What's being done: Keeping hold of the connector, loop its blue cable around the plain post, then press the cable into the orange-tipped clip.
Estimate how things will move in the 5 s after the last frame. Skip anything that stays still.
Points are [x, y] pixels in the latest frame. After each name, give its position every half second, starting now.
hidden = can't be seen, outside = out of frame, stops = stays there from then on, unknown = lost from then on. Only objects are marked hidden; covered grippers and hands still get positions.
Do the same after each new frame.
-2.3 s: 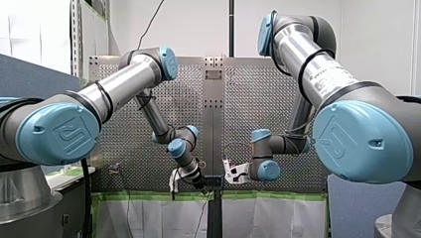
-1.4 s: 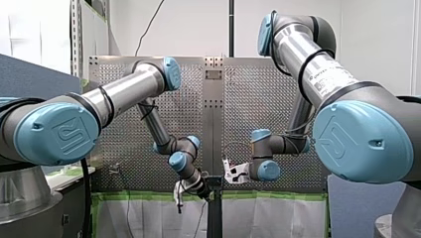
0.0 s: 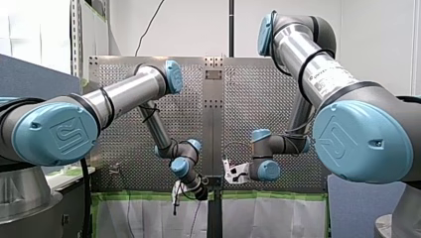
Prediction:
thin blue cable: [197, 212] [194, 210] [191, 207] [195, 206] [195, 205] [195, 204] [195, 204] [198, 202] stops
small cable connector: [225, 157] [226, 157] [228, 156] [234, 155] [237, 155] [240, 154] [243, 153] [246, 153] [248, 152] [249, 152] [252, 151]
robot's left gripper: [206, 198] [202, 197] [203, 185] [212, 173] [211, 172] [213, 168] [212, 167] [216, 163] [216, 163] [218, 163] [218, 168]
robot's right gripper: [236, 171] [237, 171] [239, 172] [246, 171] [251, 171] [253, 170] [256, 169] [259, 167] [259, 167] [262, 166] [265, 166]

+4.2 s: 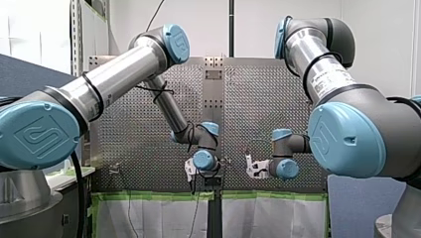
thin blue cable: [198, 202] [198, 202] [198, 202] [198, 202] [198, 202] [199, 202] [200, 202] [202, 204] [205, 207] stops

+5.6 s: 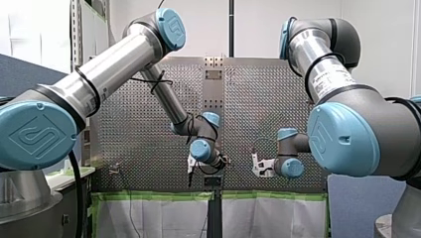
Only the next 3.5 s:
thin blue cable: [209, 205] [210, 201] [210, 195] [210, 190] stops
robot's left gripper: [222, 164] [218, 155] [213, 143] [205, 137] stops

